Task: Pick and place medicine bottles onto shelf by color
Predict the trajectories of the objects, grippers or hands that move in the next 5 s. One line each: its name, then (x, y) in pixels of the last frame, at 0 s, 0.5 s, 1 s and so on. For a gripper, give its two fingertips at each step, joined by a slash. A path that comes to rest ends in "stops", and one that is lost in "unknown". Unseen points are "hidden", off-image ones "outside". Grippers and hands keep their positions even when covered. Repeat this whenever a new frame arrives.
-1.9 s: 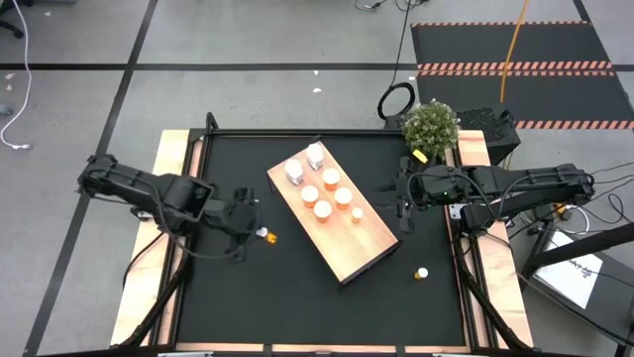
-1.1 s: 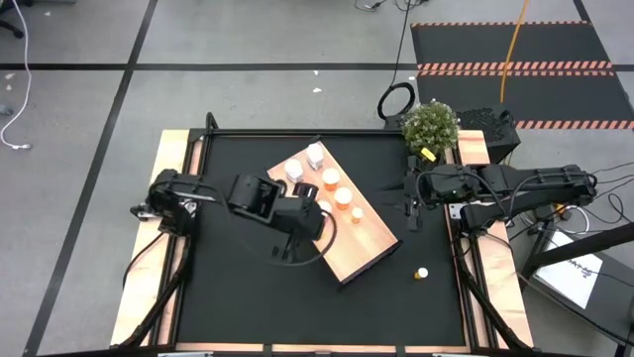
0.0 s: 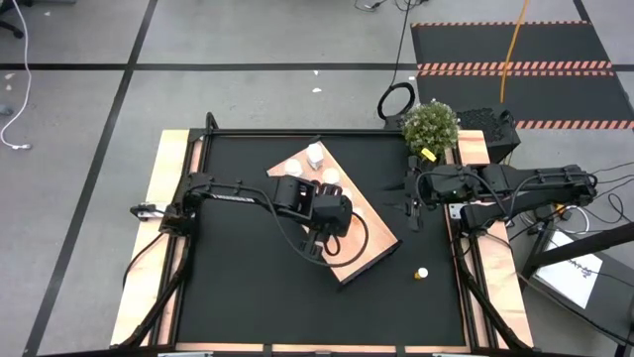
left gripper: (338, 213)/(334, 223) (338, 212)/(334, 222) (338, 212)/(334, 222) (338, 212)/(334, 222) (338, 215)/(334, 225) (335, 223)/(330, 233) (333, 225)/(328, 237) (329, 229)/(324, 243) (329, 230)/(326, 241) (332, 230)/(329, 239) (335, 230)/(332, 238)

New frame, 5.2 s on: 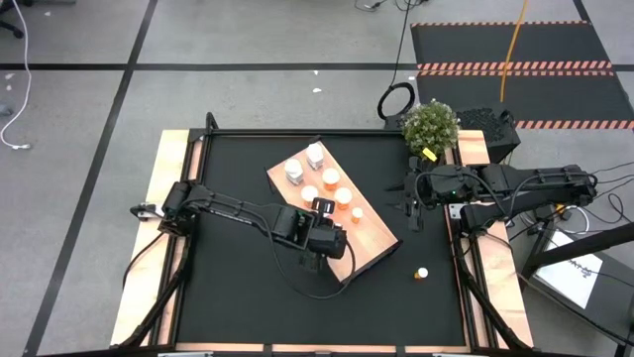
left gripper: (336, 230)/(333, 237) (318, 247)/(315, 254) (296, 269)/(293, 274) (291, 272)/(289, 278) (296, 265)/(294, 273) (300, 260)/(299, 269) (302, 262)/(301, 270) (302, 262)/(301, 270) (300, 262)/(298, 272) (294, 262)/(291, 271) (290, 255)/(288, 263)
right gripper: (384, 189)/(383, 205) (388, 187)/(387, 204) (398, 186)/(399, 202) (406, 182)/(409, 197) (408, 177)/(413, 191) (410, 173)/(417, 185) (408, 173)/(415, 185) (408, 173)/(415, 184) (409, 174)/(414, 184) (408, 177)/(413, 187) (398, 178)/(402, 188)

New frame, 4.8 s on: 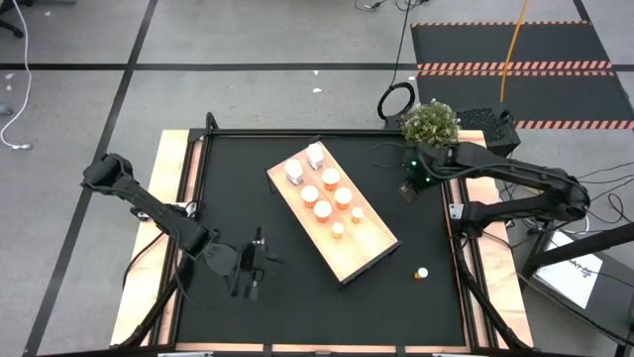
small amber bottle with white cap: (407, 187) (382, 186) (364, 203) (354, 225) (354, 233) (353, 240) (352, 243) stops
left gripper: (286, 263)/(283, 269) (292, 246)/(290, 257) (296, 229)/(290, 249) (309, 218)/(299, 243) (325, 224)/(320, 249) (342, 230)/(341, 255) (350, 233)/(350, 254) (351, 235)/(351, 250) (352, 236)/(352, 249) stops
right gripper: (407, 180)/(412, 190) (387, 179)/(390, 189) (370, 196)/(372, 207) (359, 218)/(361, 230) (358, 226)/(360, 237) (357, 233)/(359, 244) (356, 236)/(358, 247) (354, 235)/(356, 247) (352, 235)/(355, 248) (350, 234)/(352, 252) (349, 234)/(350, 255)

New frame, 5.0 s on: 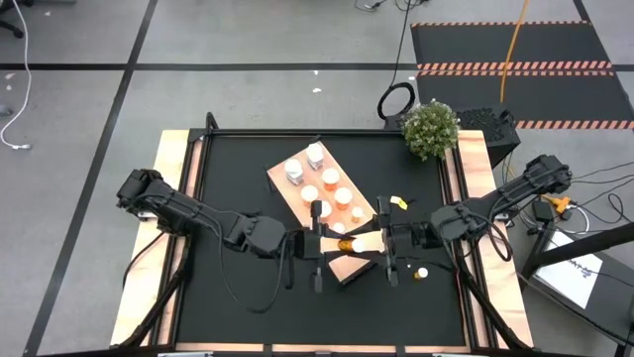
small amber bottle with white cap: (352, 245) (351, 242) (352, 241) (352, 243) (351, 244) (350, 242) (347, 229) stops
left gripper: (356, 238)/(354, 252) (358, 236)/(356, 250) (359, 235)/(357, 248) (356, 237)/(356, 250) (356, 236)/(356, 251) (351, 231)/(351, 253) (333, 219)/(333, 250) (336, 212)/(336, 238) (349, 216)/(348, 241) (353, 221)/(353, 242) (355, 223)/(355, 240)
right gripper: (349, 234)/(350, 255) (348, 232)/(348, 254) (350, 233)/(348, 254) (350, 236)/(348, 254) (349, 237)/(348, 254) (346, 235)/(349, 250) (343, 223)/(343, 236) (346, 221)/(343, 235) stops

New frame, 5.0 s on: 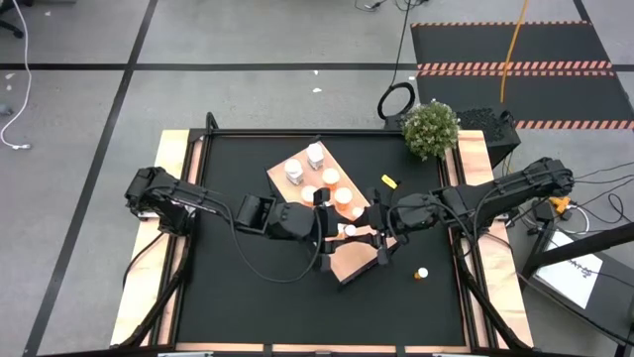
right gripper: (348, 225)/(346, 239) (348, 225)/(346, 239) (347, 224)/(345, 238) (347, 223)/(344, 237) (347, 223)/(344, 237) (347, 223)/(344, 237) (346, 223)/(344, 237) (346, 222)/(344, 236) (346, 221)/(345, 237) (347, 220)/(350, 240) (360, 213)/(362, 236)

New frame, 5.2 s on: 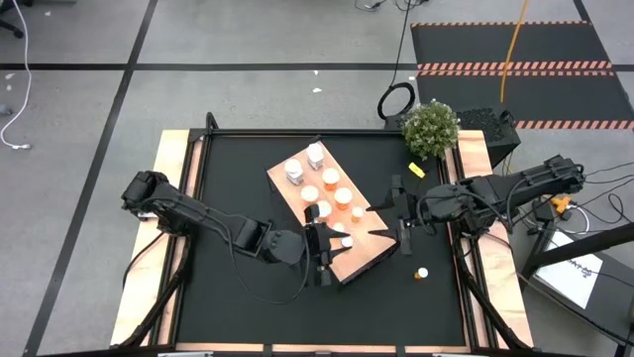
left gripper: (351, 235)/(352, 248) (349, 236)/(350, 249) (348, 237)/(350, 249) (349, 236)/(351, 249) (348, 235)/(351, 252) (341, 230)/(344, 252) (325, 228)/(326, 251) (308, 234)/(309, 258) (295, 238)/(297, 263) stops
right gripper: (366, 209)/(368, 232) (366, 208)/(368, 231) (367, 207)/(369, 230) (367, 207)/(369, 231) (367, 207)/(369, 231) (367, 207)/(369, 231) (369, 213)/(372, 236) (377, 227)/(381, 249) (388, 243)/(396, 261) (405, 257)/(414, 273) (410, 265)/(420, 281)

